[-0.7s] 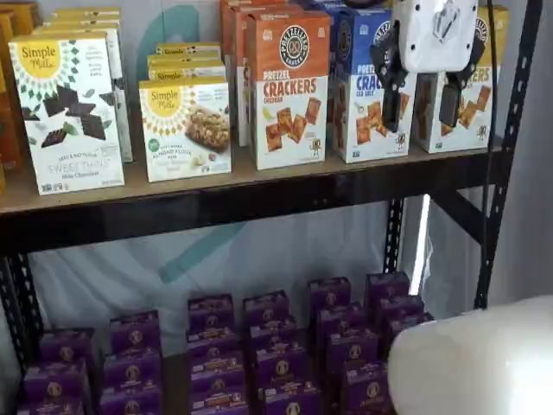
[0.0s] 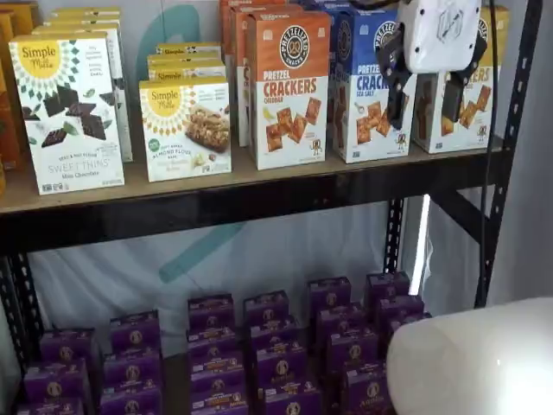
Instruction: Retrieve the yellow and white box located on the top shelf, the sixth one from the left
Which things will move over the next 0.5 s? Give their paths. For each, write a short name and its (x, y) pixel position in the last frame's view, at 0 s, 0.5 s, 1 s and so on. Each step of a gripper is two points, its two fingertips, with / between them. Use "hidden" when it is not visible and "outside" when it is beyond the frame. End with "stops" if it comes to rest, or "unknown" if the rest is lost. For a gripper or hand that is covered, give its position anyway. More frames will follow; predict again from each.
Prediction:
white robot gripper with black fingers: (397, 126)/(451, 121) (417, 96)/(467, 91)

